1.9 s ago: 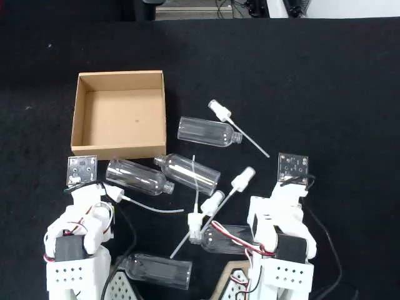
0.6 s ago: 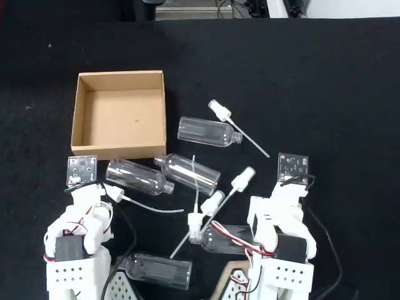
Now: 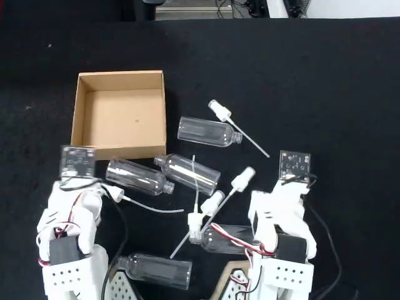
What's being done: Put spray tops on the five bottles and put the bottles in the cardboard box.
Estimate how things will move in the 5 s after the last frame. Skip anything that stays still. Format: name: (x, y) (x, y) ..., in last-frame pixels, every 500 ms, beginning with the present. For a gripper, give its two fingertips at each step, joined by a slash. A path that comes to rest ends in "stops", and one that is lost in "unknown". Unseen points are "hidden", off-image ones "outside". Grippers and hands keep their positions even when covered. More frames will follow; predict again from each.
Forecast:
clear plastic bottle: (139, 178) (139, 178) (139, 178) (139, 178) (141, 180) (144, 182) (146, 182) (138, 179) (102, 166) (78, 159) (41, 170)
white spray top with tube: (131, 200) (131, 200) (131, 200) (131, 200) (131, 200) (120, 211) (116, 217) stops
clear plastic bottle: (188, 173) (188, 173) (188, 173) (188, 173) (189, 173) (190, 172) (192, 160) (195, 169) stops
clear plastic bottle: (156, 270) (156, 270) (159, 272) (160, 273) (162, 274) stops
left gripper: (84, 178)/(94, 180) (103, 162)/(114, 191) (127, 165)/(130, 207) (142, 166)/(140, 210) (147, 166)/(147, 204) (149, 168)/(150, 202) (149, 170)/(150, 201) (140, 167)/(148, 197) (94, 153)/(121, 172) (66, 156)/(102, 163) (22, 166)/(59, 157)
right gripper: (274, 185)/(280, 186) (264, 184)/(271, 184) (261, 185)/(267, 185) (260, 187)/(266, 186) (260, 187)/(266, 186) (260, 187)/(266, 186) (260, 187)/(266, 186) (260, 187)/(266, 186) (258, 186)/(264, 185) (246, 178)/(256, 175) (150, 207)/(166, 193)

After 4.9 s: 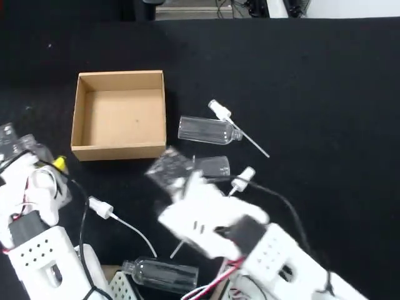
clear plastic bottle: (45, 169) (26, 176) (26, 176) (22, 179) (17, 182) (17, 182) (17, 182) (17, 182) (27, 179) (74, 166) (129, 146)
white spray top with tube: (115, 218) (115, 218) (115, 218) (116, 219) (118, 222) (138, 217) (164, 208) (167, 211) (171, 188) (176, 126) (195, 77)
left gripper: (26, 164)/(64, 157) (5, 174)/(38, 160) (5, 174)/(37, 160) (2, 177)/(32, 162) (0, 179)/(27, 165) (0, 179)/(27, 165) (0, 179)/(27, 166) (0, 179)/(27, 166) (9, 175)/(40, 164) (57, 161)/(94, 160) (117, 143)/(153, 151)
right gripper: (156, 203)/(172, 191) (127, 224)/(141, 201) (120, 225)/(136, 202) (114, 224)/(131, 204) (112, 222)/(127, 207) (128, 210)/(141, 199) (151, 197)/(163, 187) (152, 203)/(164, 192) (156, 183)/(171, 172) (160, 124)/(181, 112) (179, 67)/(208, 56)

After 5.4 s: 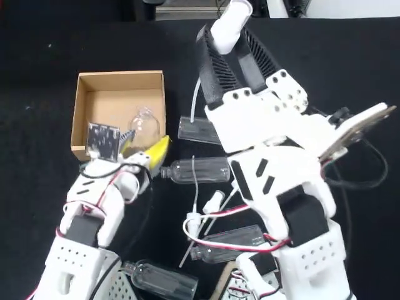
clear plastic bottle: (144, 133) (151, 139) (157, 139) (153, 133) (154, 130) (173, 141) (184, 147) (173, 139) (163, 132) stops
white spray top with tube: (216, 49) (211, 48) (209, 46) (199, 47) (194, 47) (206, 42) (215, 42) (218, 50) (212, 59) (209, 60) (176, 61)
left gripper: (134, 131)/(169, 136) (141, 135)/(176, 144) (146, 132)/(182, 142) (139, 124)/(179, 132) (137, 120)/(181, 127) (158, 128)/(202, 142) (170, 133)/(213, 152) (157, 127)/(202, 141) (145, 120)/(192, 131) stops
right gripper: (203, 28)/(239, 24) (198, 28)/(236, 25) (195, 24)/(234, 21) (184, 28)/(221, 24) (177, 30)/(214, 25) (191, 22)/(228, 19) (201, 21)/(239, 18) (204, 31)/(244, 27) (196, 41)/(237, 36) (193, 43)/(234, 37) (156, 43)/(196, 36)

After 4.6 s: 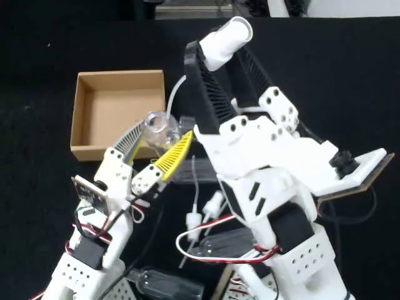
clear plastic bottle: (162, 131) (162, 131) (162, 131) (162, 131) (162, 131) (162, 131) (136, 125) (57, 137) hidden hidden hidden
white spray top with tube: (209, 60) (167, 61) (146, 74) (144, 101) (156, 122) (158, 126) (130, 117) (47, 124) hidden hidden hidden
left gripper: (145, 120)/(192, 131) (145, 120)/(192, 131) (145, 120)/(192, 131) (145, 120)/(192, 131) (144, 120)/(192, 131) (143, 121)/(192, 131) (117, 114)/(164, 117) (40, 129)/(81, 121) outside outside outside
right gripper: (193, 43)/(234, 37) (146, 44)/(186, 35) (121, 61)/(153, 44) (118, 91)/(144, 69) (129, 111)/(154, 86) (192, 101)/(219, 80) (252, 117)/(278, 110) (258, 145)/(281, 145) (253, 154)/(274, 153) stops

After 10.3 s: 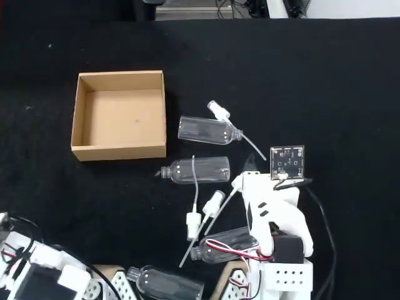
left gripper: outside outside outside outside outside (0, 200)/(13, 181) (0, 198)/(5, 179) (0, 197)/(0, 177) outside (0, 200)/(0, 182) outside

